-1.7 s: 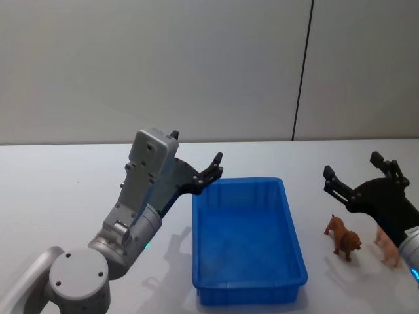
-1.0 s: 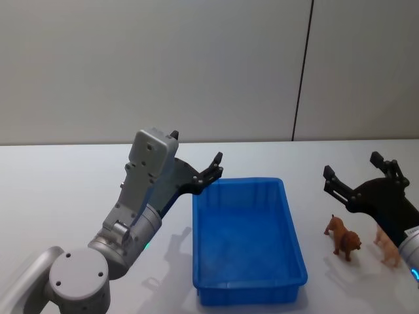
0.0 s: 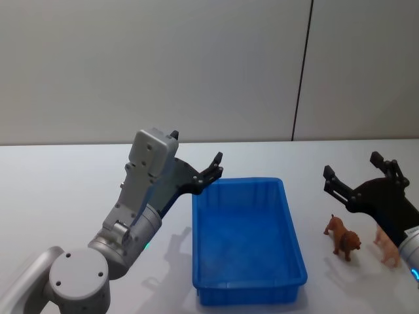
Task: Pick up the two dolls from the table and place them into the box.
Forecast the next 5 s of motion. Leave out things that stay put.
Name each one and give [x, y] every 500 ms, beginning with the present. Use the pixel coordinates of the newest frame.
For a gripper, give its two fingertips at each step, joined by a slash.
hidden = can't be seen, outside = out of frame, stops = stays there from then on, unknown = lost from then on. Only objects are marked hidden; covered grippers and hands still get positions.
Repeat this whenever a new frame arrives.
blue toy figure: hidden hidden hidden [120, 248] [120, 248] [120, 248] [119, 248] [118, 248] [117, 247] [117, 245] [120, 237]
robot's left gripper: [176, 132]/[218, 153] [165, 141]/[208, 162] [132, 175]/[175, 192] [105, 210]/[146, 225] [99, 229]/[137, 241] [96, 240]/[134, 248] [97, 243]/[133, 249] [101, 243]/[131, 248] [103, 242]/[130, 247] [107, 241]/[128, 245] [110, 234]/[128, 238]

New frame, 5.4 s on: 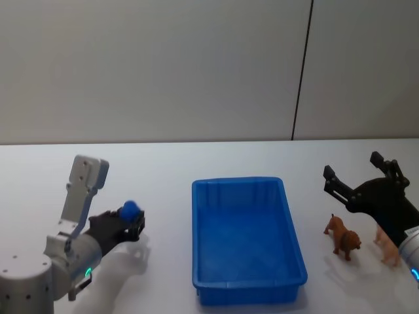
blue toy figure: [130, 213] [157, 184] [194, 180] [227, 204] [238, 250] [219, 238] stops
robot's left gripper: [125, 207]/[141, 210] [156, 179]/[168, 183] [195, 171]/[203, 175] [233, 175]/[241, 180] [243, 172]/[263, 188] [226, 159]/[256, 179] [193, 141]/[227, 158] [152, 129]/[191, 142] [106, 119]/[149, 129] [82, 116]/[128, 124] [75, 115]/[122, 122]
robot's right gripper: [327, 172]/[371, 158] [327, 172]/[371, 158] [327, 172]/[371, 158] [327, 172]/[371, 158] [327, 172]/[371, 158] [327, 172]/[371, 158] [327, 172]/[371, 158] [343, 171]/[388, 159] [371, 194]/[417, 183] [369, 238]/[414, 225] [367, 264]/[408, 247]

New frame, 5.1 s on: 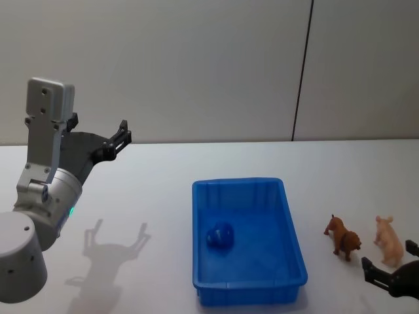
brown toy lion: [343, 237] [343, 237] [342, 236] [342, 234] [341, 233] [339, 224] [338, 195] [314, 168] [288, 176] [268, 211] [242, 240]
robot's right gripper: [364, 264]/[406, 247] [351, 259]/[389, 242] [334, 250]/[370, 233] [324, 247]/[358, 230] [326, 243]/[348, 232] [331, 234]/[347, 226] [332, 203]/[348, 195] [305, 177]/[320, 167] [277, 186]/[292, 175] [270, 202]/[285, 190] [262, 213]/[290, 190]

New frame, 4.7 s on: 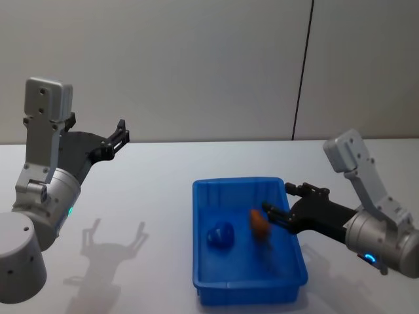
brown toy lion: [261, 230] [230, 247] stops
pink toy pig: hidden hidden hidden hidden [389, 241] [389, 241] [389, 241] [388, 239] [386, 238] [385, 235] [380, 224]
robot's right gripper: [266, 208]/[287, 191] [262, 214]/[292, 189] [288, 199]/[322, 178] [332, 197]/[371, 182] [382, 218]/outside [396, 244]/outside [387, 250]/outside [373, 248]/[413, 245] [365, 246]/[400, 243] [370, 245]/[388, 243] [371, 234]/[386, 232]

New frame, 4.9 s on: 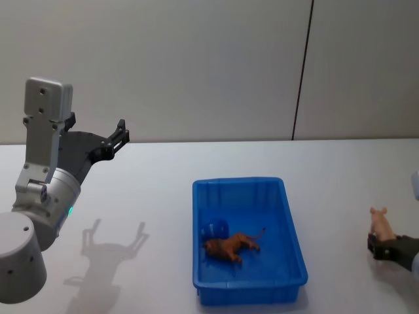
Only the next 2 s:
pink toy pig: [382, 230] [369, 200] [327, 200] [286, 201] [253, 201]
robot's right gripper: [372, 239]/[386, 237] [356, 210]/[371, 207] [320, 190]/[334, 185] [280, 189]/[292, 183] [247, 200]/[263, 191]

